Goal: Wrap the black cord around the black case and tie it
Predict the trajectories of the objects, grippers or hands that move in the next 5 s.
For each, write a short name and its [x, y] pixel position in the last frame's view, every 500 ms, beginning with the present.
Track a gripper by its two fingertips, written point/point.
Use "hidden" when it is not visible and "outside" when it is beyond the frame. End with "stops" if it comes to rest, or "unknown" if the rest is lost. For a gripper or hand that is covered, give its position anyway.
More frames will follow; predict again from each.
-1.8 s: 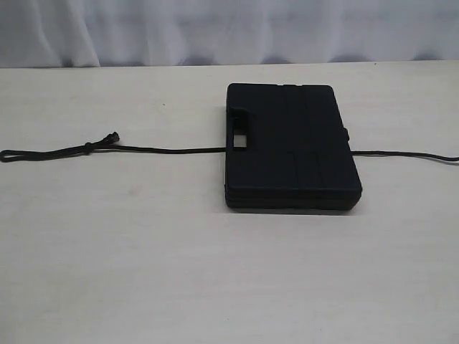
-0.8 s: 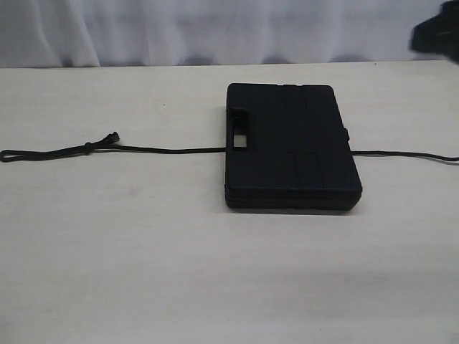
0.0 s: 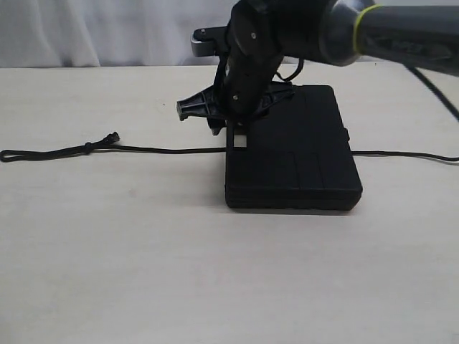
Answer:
black plastic case: [290, 147] [290, 147] [290, 147] [291, 146] [287, 143] [280, 139] [273, 136] [285, 132] [293, 122] [275, 113] [284, 126]
black cord with loop: [214, 150] [214, 150] [214, 150] [213, 150] [210, 151] [206, 152] [202, 152] [217, 149] [233, 145] stops
robot's right gripper: [210, 129]/[238, 124] [202, 140]/[228, 137] [208, 145]/[233, 141] [214, 146]/[232, 143] [225, 134]/[235, 133] [230, 86]/[243, 88] [235, 85]/[246, 91] [256, 80]/[266, 86] [262, 71]/[272, 76] [267, 51]/[274, 61] [284, 65]/[291, 74]

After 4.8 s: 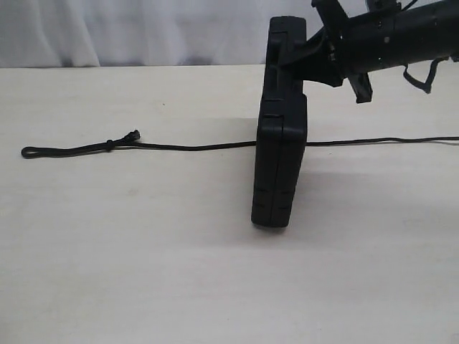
black plastic case: [280, 125] [288, 126] [293, 128] [296, 128] [295, 127] [295, 127] [295, 127] [295, 127] [294, 127] [287, 126] [289, 126]
robot's right gripper: [279, 61]/[285, 71] [293, 69]/[300, 78] [303, 72]/[317, 85] [307, 73]/[321, 86] [304, 71]/[327, 90] [306, 65]/[329, 83] [302, 64]/[325, 83] [305, 60]/[328, 77] [305, 60]/[328, 77] [311, 48]/[334, 65] [318, 36]/[344, 49]

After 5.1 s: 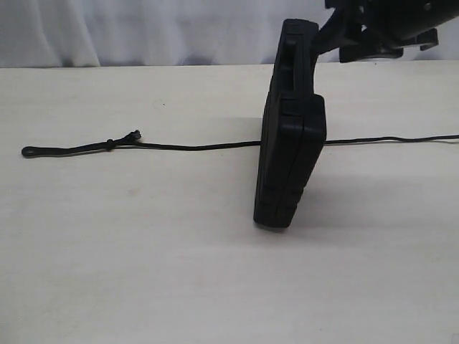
black plastic case: [290, 126] [290, 126] [290, 126] [290, 126] [290, 126] [290, 126] [290, 126] [293, 127] [298, 129] [302, 127] [306, 123]
robot's right gripper: [310, 46]/[337, 57] [291, 56]/[324, 62] [284, 57]/[318, 60] [293, 59]/[328, 63] [285, 74]/[318, 78] [284, 77]/[317, 81] [285, 70]/[318, 75] [291, 71]/[311, 74] [292, 72]/[309, 74] [297, 69]/[314, 71] [303, 61]/[320, 63]

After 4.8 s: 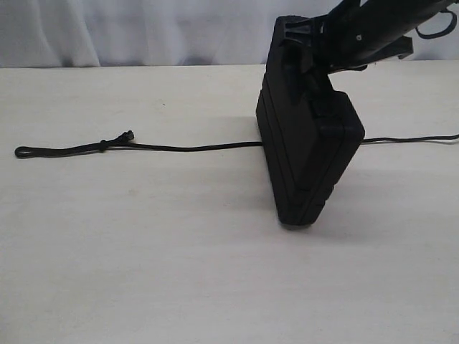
robot's left gripper: outside outside outside outside outside outside outside outside [57, 131]/[60, 133] [86, 137]/[105, 147] [100, 140]/[102, 163]

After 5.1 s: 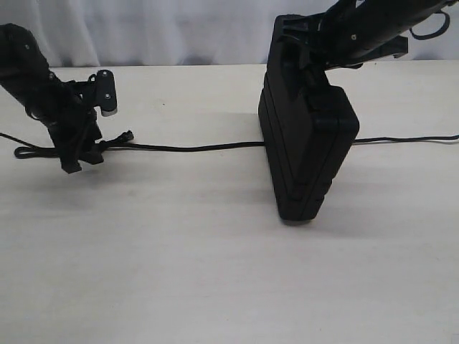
black cord with loop: [226, 146] [226, 146] [227, 146] [231, 144] [246, 143] [246, 143] [247, 143] [247, 143] [261, 143] [271, 134] [281, 130]
robot's left gripper: [101, 140]/[102, 164] [108, 134]/[111, 157] [111, 149]/[113, 157] [129, 163]/[134, 164] [163, 159]/[181, 149] [142, 171]/[142, 181] [154, 167]/[144, 179] [154, 170]/[151, 175] [166, 139]/[166, 145] [187, 87]/[190, 92] [211, 90]/[214, 96]

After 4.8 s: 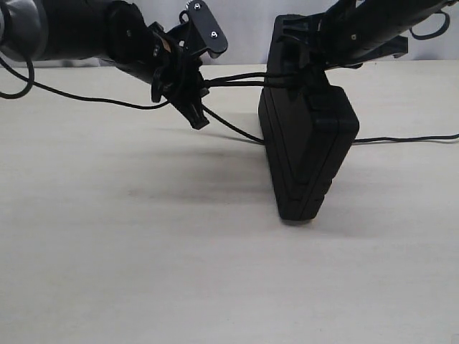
black cord with loop: [278, 131] [285, 129] [303, 125] [305, 125] [307, 125] [308, 126] [310, 128] [313, 129] [316, 130] stops
robot's left gripper: [204, 88]/[206, 94] [225, 87]/[227, 93] [254, 86]/[257, 93] [262, 87]/[264, 94] [267, 78]/[270, 84] [264, 83]/[269, 94] [253, 86]/[263, 117] [248, 94]/[250, 108] [285, 93]/[285, 95] [293, 91]/[294, 94] [278, 82]/[284, 117]

